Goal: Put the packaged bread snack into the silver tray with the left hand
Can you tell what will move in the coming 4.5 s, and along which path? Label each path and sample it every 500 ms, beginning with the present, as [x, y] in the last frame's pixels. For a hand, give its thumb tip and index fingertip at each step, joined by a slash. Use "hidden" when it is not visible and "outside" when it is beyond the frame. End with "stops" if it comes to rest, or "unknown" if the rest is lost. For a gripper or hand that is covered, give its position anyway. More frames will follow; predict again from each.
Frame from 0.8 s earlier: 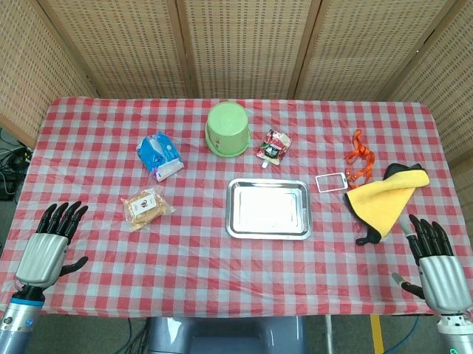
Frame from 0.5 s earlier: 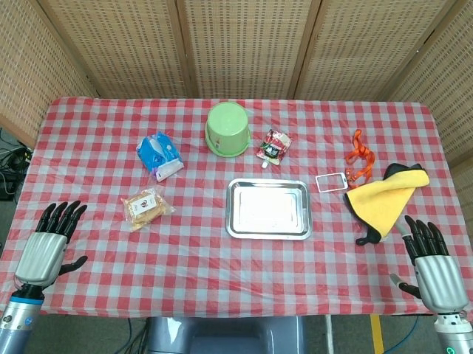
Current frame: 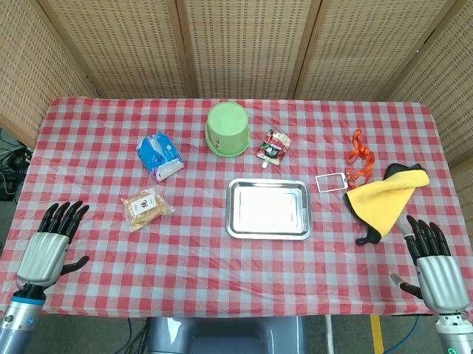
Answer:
packaged bread snack: [146, 208] [146, 208] [146, 208] [146, 208] [147, 209] [154, 207] [183, 199] [231, 193] [273, 212] [282, 217]
left robot hand: [88, 257]/[88, 206] [106, 243]/[105, 192] [131, 233]/[131, 184] [149, 227]/[149, 180] [152, 224]/[152, 186] [159, 217]/[160, 190] [188, 208]/[192, 181] [236, 205]/[243, 177] [271, 221]/[283, 181] [268, 221]/[283, 176]
right robot hand: [392, 276]/[399, 223] [394, 274]/[401, 222] [393, 276]/[400, 222] [391, 277]/[399, 223] [391, 277]/[399, 223] [392, 276]/[401, 223] [397, 275]/[406, 221] [404, 273]/[415, 218] [409, 271]/[420, 216] [408, 271]/[420, 216]

